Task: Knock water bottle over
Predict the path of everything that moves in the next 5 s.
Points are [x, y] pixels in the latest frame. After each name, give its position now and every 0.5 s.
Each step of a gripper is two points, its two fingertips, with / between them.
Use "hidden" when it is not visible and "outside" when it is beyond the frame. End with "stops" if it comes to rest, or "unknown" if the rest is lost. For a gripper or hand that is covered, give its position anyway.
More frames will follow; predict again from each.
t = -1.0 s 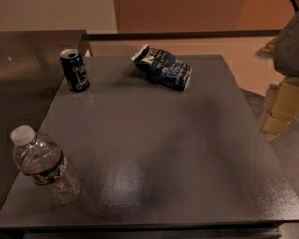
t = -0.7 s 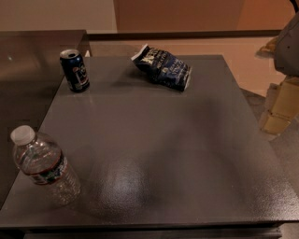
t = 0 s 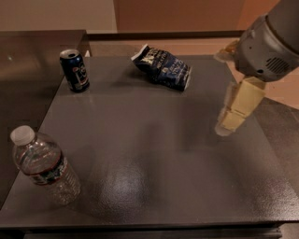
clear plastic water bottle: [48, 167] [48, 167] [48, 167] [48, 167] [48, 167] [48, 167] [48, 167] [48, 166] [50, 161] [70, 138] [89, 114]
robot gripper: [221, 133]/[216, 57] [180, 142]/[176, 66] [147, 158]/[146, 77] [118, 179]/[119, 90] [89, 200]/[93, 102] [67, 208]/[75, 110] [53, 213]/[61, 114] [41, 199]/[48, 127] [37, 179]/[45, 135] [58, 152]/[64, 114] [79, 125]/[82, 93]

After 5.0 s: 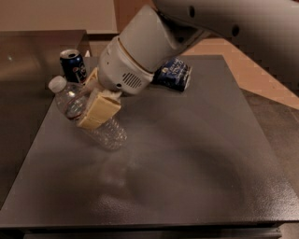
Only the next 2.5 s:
clear plastic water bottle: [89, 114] [121, 109] [139, 106] [149, 106] [152, 109] [154, 111]
robot gripper: [79, 125]/[82, 93] [114, 120]/[110, 91] [134, 119]/[127, 91] [146, 120]/[136, 93] [150, 125]/[139, 96] [152, 127]/[140, 98]

